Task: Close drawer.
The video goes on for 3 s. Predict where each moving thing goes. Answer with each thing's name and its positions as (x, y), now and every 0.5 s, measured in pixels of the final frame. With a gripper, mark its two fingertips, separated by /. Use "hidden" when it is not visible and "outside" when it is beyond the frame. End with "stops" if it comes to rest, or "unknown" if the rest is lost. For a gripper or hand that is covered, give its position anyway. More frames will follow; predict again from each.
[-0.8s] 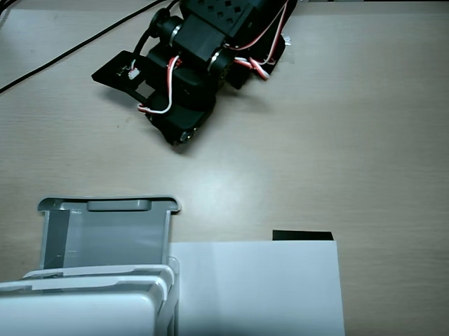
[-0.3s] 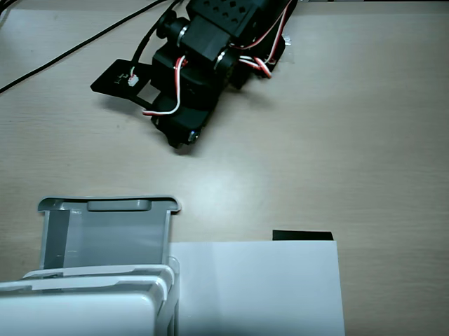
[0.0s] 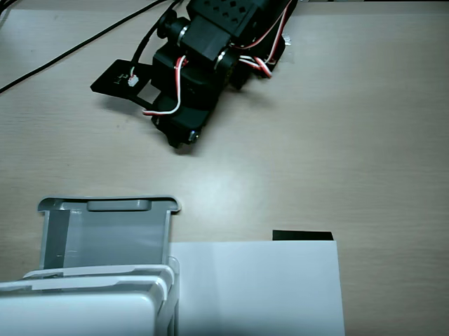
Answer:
grey plastic drawer: (107, 239) (107, 239) (107, 239) (106, 242) (105, 258) (101, 293) (100, 303)
gripper: (181, 143)/(181, 143) (178, 142)/(178, 142) (154, 150)/(154, 150) (140, 173)/(140, 173) (135, 210)/(135, 210) (121, 245)/(121, 245) (125, 258)/(125, 258)

